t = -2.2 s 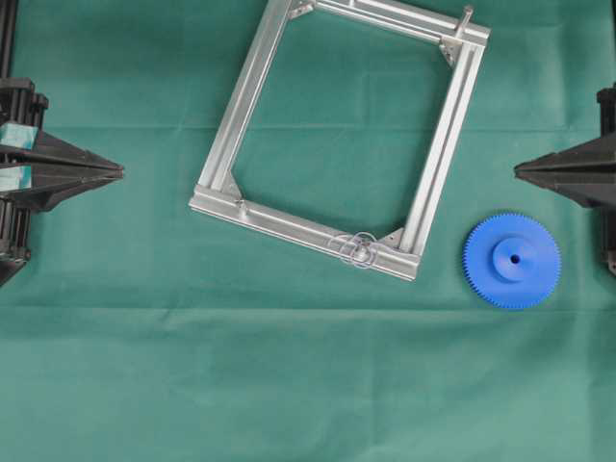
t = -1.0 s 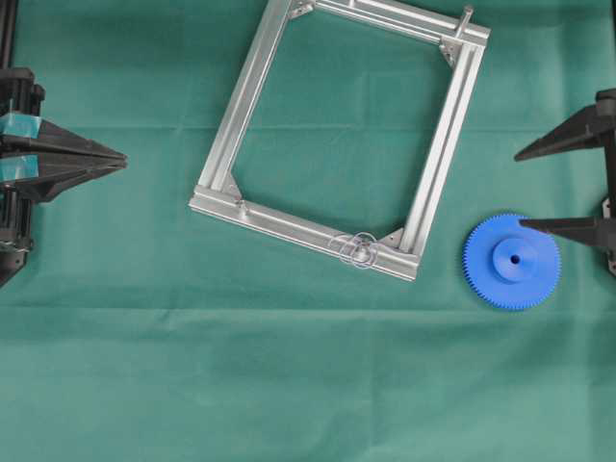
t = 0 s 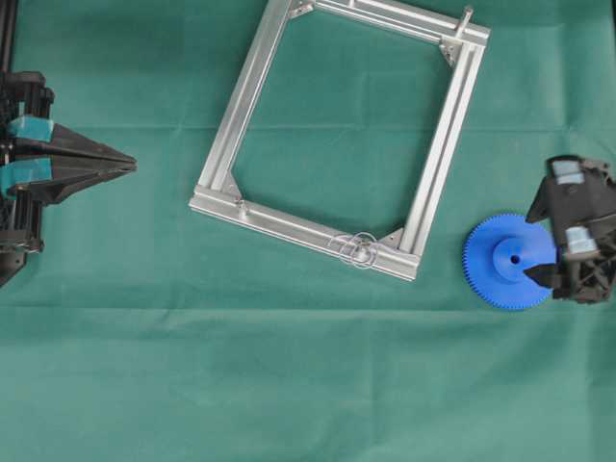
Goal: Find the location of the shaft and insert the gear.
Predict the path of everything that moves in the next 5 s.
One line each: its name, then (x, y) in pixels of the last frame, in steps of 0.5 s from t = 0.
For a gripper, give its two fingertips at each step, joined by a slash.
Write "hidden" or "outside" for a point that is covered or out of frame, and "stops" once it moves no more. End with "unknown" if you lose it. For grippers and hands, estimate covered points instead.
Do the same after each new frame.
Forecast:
blue plastic gear: (512, 261) (512, 261) (512, 261) (512, 260) (502, 256) (466, 252) (414, 247) (384, 255) (366, 259) (345, 247) (361, 205)
right gripper: (526, 220)/(524, 271) (520, 226)/(518, 276) (513, 232)/(512, 280) (510, 234)/(509, 281) (501, 228)/(499, 277) (466, 221)/(463, 275) (411, 216)/(410, 271) (380, 225)/(381, 280) (360, 230)/(363, 285) (338, 219)/(343, 273) (355, 177)/(360, 230)

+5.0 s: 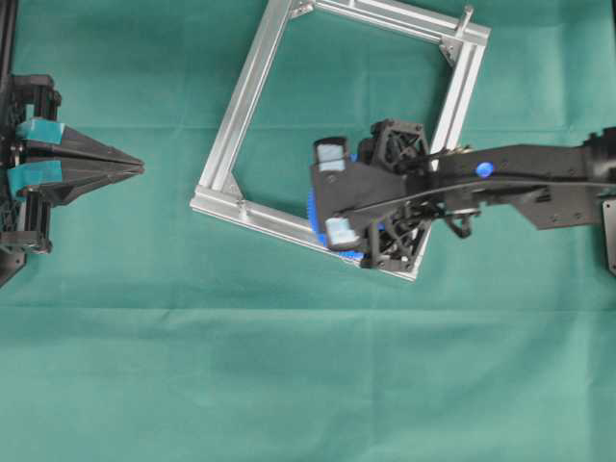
blue plastic gear: (360, 205) (389, 202) (388, 220) (370, 229) (369, 200) (370, 223) (368, 228) (363, 223) (362, 227) (366, 229) (383, 230)
right gripper: (354, 177)/(359, 230) (393, 174)/(389, 226) (394, 193)/(385, 245) (376, 200)/(366, 253) (376, 172)/(366, 225) (373, 195)/(364, 247) (368, 199)/(360, 251) (362, 195)/(354, 246) (360, 198)/(352, 249) (366, 199)/(357, 251) (389, 202)/(380, 254)

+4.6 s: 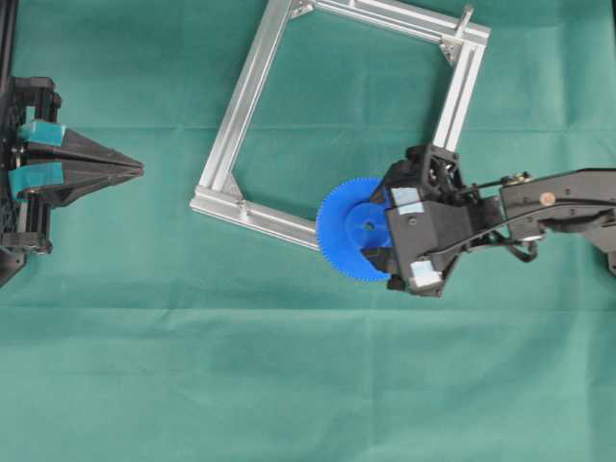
blue plastic gear: (369, 229) (387, 230) (365, 230) (360, 237) (354, 243) (351, 248) (357, 246) (356, 245) (351, 246) stops
right gripper: (370, 198)/(360, 251) (395, 203)/(386, 255) (369, 200)/(359, 253) (362, 206)/(353, 259) (356, 213)/(347, 266) (353, 218)/(344, 270) (363, 218)/(355, 270) (360, 216)/(353, 268) (351, 216)/(345, 268) (348, 218)/(341, 268) (347, 219)/(341, 269)

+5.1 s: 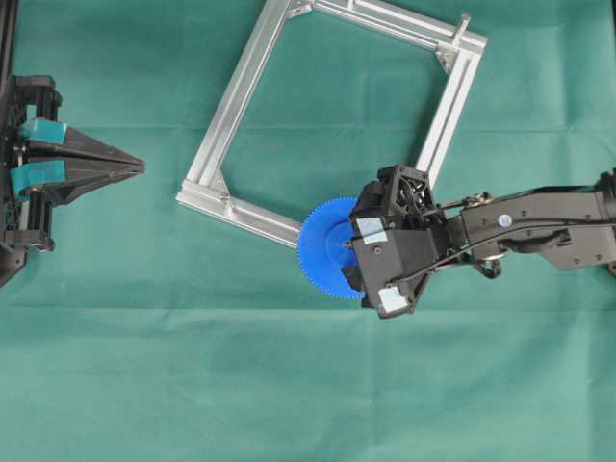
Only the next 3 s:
right gripper: (347, 219)/(341, 269) (347, 219)/(341, 269) (347, 216)/(340, 267) (349, 196)/(341, 252) (365, 178)/(356, 237) (378, 179)/(369, 237) (390, 179)/(383, 238)

